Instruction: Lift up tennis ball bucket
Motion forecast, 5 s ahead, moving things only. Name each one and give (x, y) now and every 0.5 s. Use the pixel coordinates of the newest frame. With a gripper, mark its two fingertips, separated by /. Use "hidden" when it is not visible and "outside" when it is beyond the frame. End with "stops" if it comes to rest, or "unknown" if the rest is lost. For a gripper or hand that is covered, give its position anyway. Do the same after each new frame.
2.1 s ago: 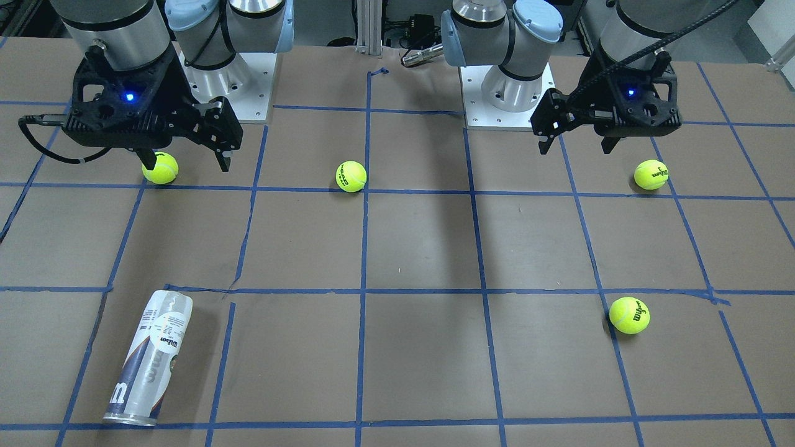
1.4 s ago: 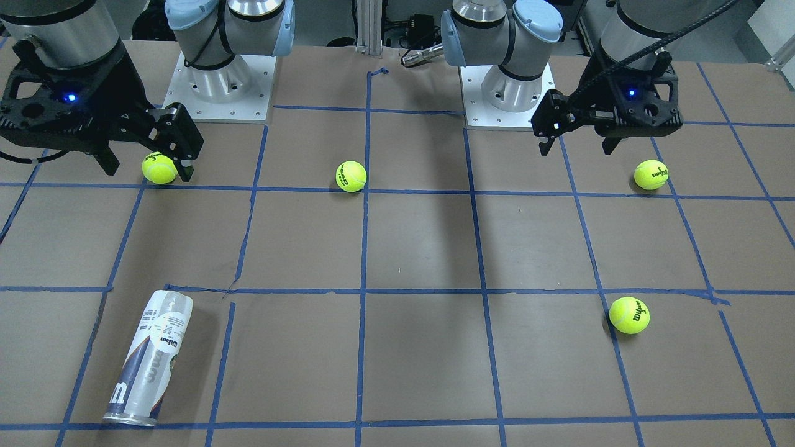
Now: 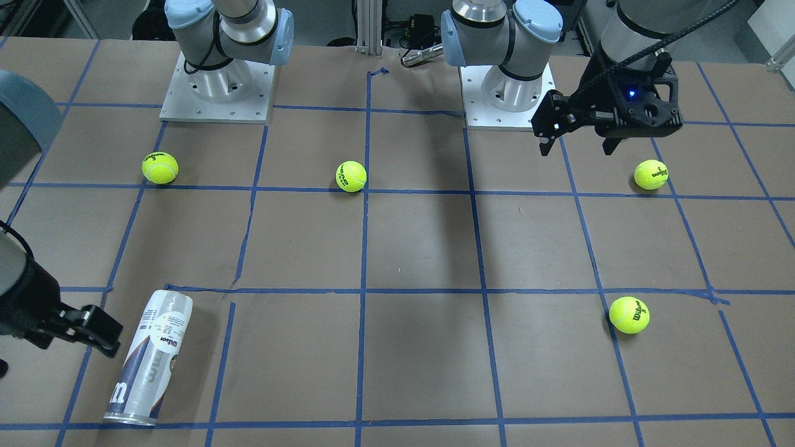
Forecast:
white tennis ball can: (150, 356) (150, 356) (150, 356) (150, 356) (178, 343) (208, 329) (238, 314) (290, 312) (345, 312) (380, 312) (384, 313)
robot's left gripper: (603, 152)/(545, 153) (607, 159)/(549, 160) (606, 160)/(548, 161) (605, 158)/(548, 160) (610, 158)/(553, 161) (611, 159)/(554, 162) (617, 159)/(560, 162) (631, 160)/(574, 164) (632, 164)/(577, 166) (632, 162)/(577, 163) (636, 156)/(581, 157)
robot's right gripper: (112, 349)/(51, 341) (154, 401)/(95, 397) (162, 409)/(109, 401) (163, 416)/(112, 407) (165, 420)/(116, 412) (171, 411)/(127, 408) (307, 355)/(262, 377) (419, 298)/(403, 335) (435, 287)/(433, 323) (438, 290)/(436, 331) (426, 279)/(415, 328)

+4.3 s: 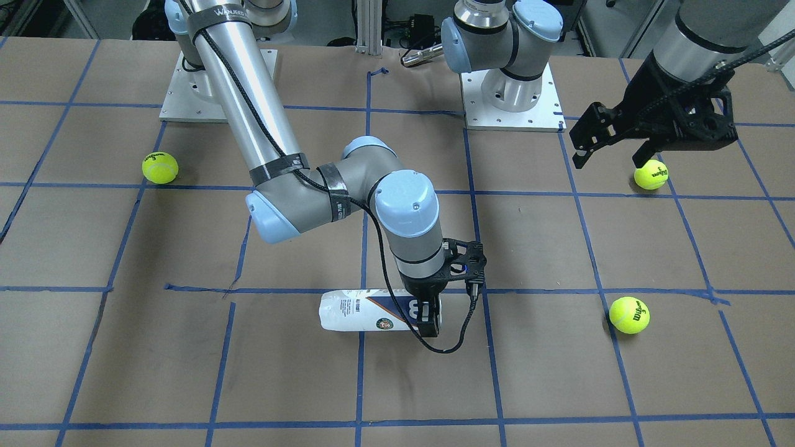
white tennis ball can: (379, 312) (383, 313) (386, 314) (386, 314) (386, 314) (385, 314) (382, 314) (379, 314) (391, 322) (431, 336) (471, 351)
robot's left gripper: (632, 164)/(578, 165) (634, 157)/(579, 158) (640, 161)/(586, 163) (597, 222)/(549, 223) (526, 295)/(482, 293) (475, 318)/(435, 314) (450, 318)/(414, 316) (431, 312)/(397, 313) (414, 313)/(398, 316) (433, 335)/(426, 338) (482, 359)/(479, 360)
robot's right gripper: (437, 292)/(435, 327) (445, 285)/(441, 330) (368, 254)/(335, 303) (246, 153)/(175, 184) (197, 150)/(120, 168) (159, 163)/(87, 171) (181, 160)/(113, 162) (191, 145)/(121, 146) (183, 133)/(111, 131) (179, 122)/(106, 119) (181, 122)/(109, 119)

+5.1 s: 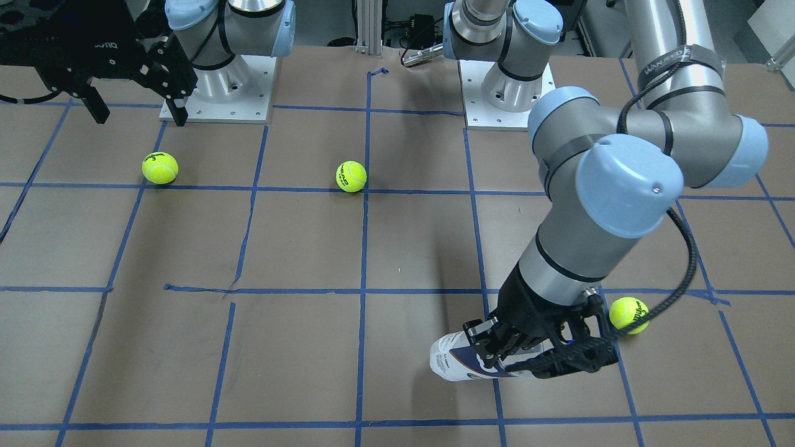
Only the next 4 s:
white tennis ball can: (482, 355) (468, 344) (453, 333) (446, 328) stops
robot's left gripper: (487, 360)/(484, 361) (451, 355)/(447, 355) (435, 342)/(431, 342) (445, 333)/(408, 331) (493, 281)/(427, 280) (587, 225)/(520, 227) (598, 188)/(535, 194) (606, 182)/(544, 183) (613, 178)/(551, 178)
robot's right gripper: (181, 122)/(109, 120) (183, 125)/(111, 123) (188, 132)/(118, 130) (189, 132)/(119, 130) (189, 133)/(119, 131) (189, 133)/(119, 131) (190, 134)/(120, 132) (189, 135)/(119, 134) (189, 140)/(120, 139)

